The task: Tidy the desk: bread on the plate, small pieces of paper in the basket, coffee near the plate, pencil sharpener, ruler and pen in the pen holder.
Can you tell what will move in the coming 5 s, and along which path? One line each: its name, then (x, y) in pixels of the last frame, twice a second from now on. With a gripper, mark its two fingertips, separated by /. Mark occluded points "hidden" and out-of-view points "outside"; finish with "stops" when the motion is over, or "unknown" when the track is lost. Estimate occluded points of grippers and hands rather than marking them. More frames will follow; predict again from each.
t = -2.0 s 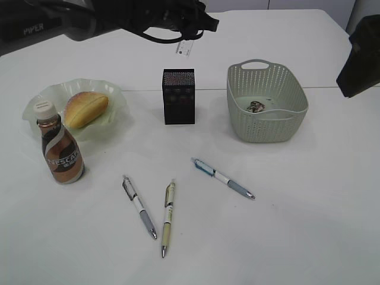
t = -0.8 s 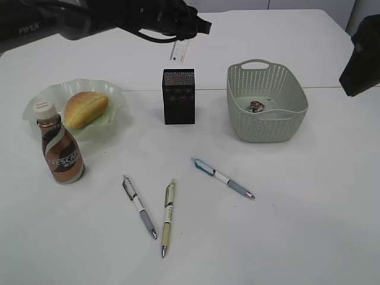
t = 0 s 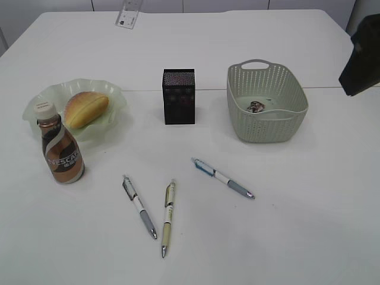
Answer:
clear plastic ruler: (134, 0) hidden hidden (167, 9) (169, 17) (172, 30) (175, 35) (180, 41) (180, 46) (182, 50) (182, 55)
robot's left gripper: outside outside outside outside (177, 13)/(190, 16) (174, 34)/(186, 37) (177, 34)/(190, 36) (184, 47)/(196, 48) (184, 50)/(195, 51) (185, 53)/(197, 55) (185, 58)/(197, 60)
robot's right gripper: (349, 86)/outside (349, 86)/outside (349, 86)/outside (352, 85)/outside (355, 83)/outside (362, 80)/outside stops

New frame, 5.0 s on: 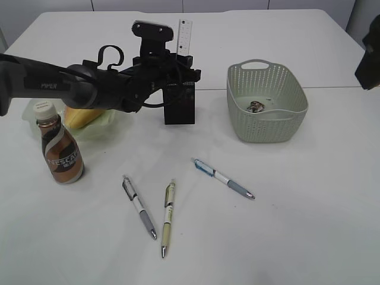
clear plastic ruler: (182, 53) (185, 75) (186, 83) stops
robot's left gripper: (185, 58)/(197, 60) (182, 61)/(199, 65) (173, 38)/(191, 41) (142, 19)/(164, 22) (88, 44)/(115, 46) (57, 24)/(84, 26) outside outside outside stops
robot's right gripper: (365, 79)/outside (365, 79)/outside (365, 79)/outside (340, 89)/(377, 78) (309, 102)/(346, 97) (267, 127)/(300, 122) (224, 148)/(247, 137) (212, 150)/(233, 138) (215, 170)/(231, 156) (214, 176)/(229, 162) (213, 175)/(228, 161)

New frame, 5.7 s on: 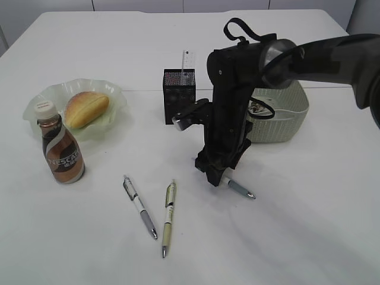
blue and white pen: (223, 178) (223, 178) (225, 181) (213, 165) (209, 118) (213, 79) (221, 63) (216, 50) (196, 31) (181, 32) (179, 38)
robot's right gripper: (213, 182)/(227, 168) (213, 186)/(227, 172) (221, 183)/(223, 180) (208, 165)/(210, 163) (204, 119)/(208, 118) (206, 66)/(210, 65) (215, 62)/(219, 61) (213, 58)/(217, 56) (188, 23)/(192, 22) (179, 32)/(183, 31) (177, 42)/(180, 41)

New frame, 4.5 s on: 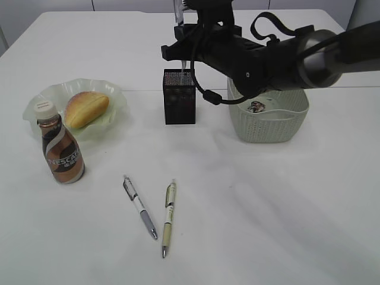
blue and white pen: (181, 31) (179, 38) (182, 44) (183, 48) (181, 55) (179, 81) (177, 88) stops
robot's right gripper: (179, 33)/(183, 32) (176, 41)/(180, 40) (180, 51)/(183, 50) (180, 52)/(183, 51) (179, 60)/(183, 58) (173, 70)/(189, 65) (177, 56)/(195, 51) (183, 64)/(204, 64) (192, 105)/(216, 107) (166, 135)/(193, 138) (166, 170)/(192, 174)

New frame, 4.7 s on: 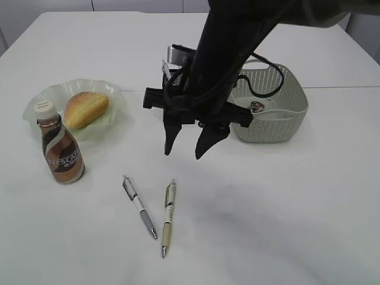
pale yellow pen: (169, 218) (169, 218) (169, 218) (169, 218) (169, 218) (169, 218) (169, 218) (170, 218) (174, 218) (179, 217) (182, 185)
robot's right gripper: (166, 149)/(193, 153) (158, 179)/(184, 183) (155, 174)/(180, 177) (155, 204)/(180, 204) (157, 213)/(180, 212) (159, 216)/(182, 215) (160, 220)/(183, 219) (161, 221)/(183, 220) (172, 220)/(176, 220) (177, 221)/(181, 220) (178, 189)/(182, 188)

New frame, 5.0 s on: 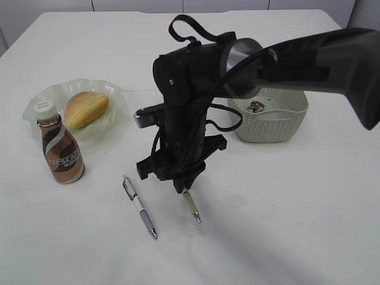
pale yellow pen: (182, 185) (170, 157) (161, 132) (157, 110) (176, 69) (199, 30) (187, 39) (185, 45) (186, 54) (184, 68) (181, 79)
robot's right gripper: (178, 189)/(182, 188) (164, 157)/(168, 155) (161, 141)/(164, 140) (153, 126)/(156, 124) (173, 78)/(177, 76) (194, 37)/(198, 36) (182, 43)/(185, 42) (183, 48)/(186, 47) (183, 58)/(186, 57) (179, 62)/(184, 61) (172, 66)/(185, 61)

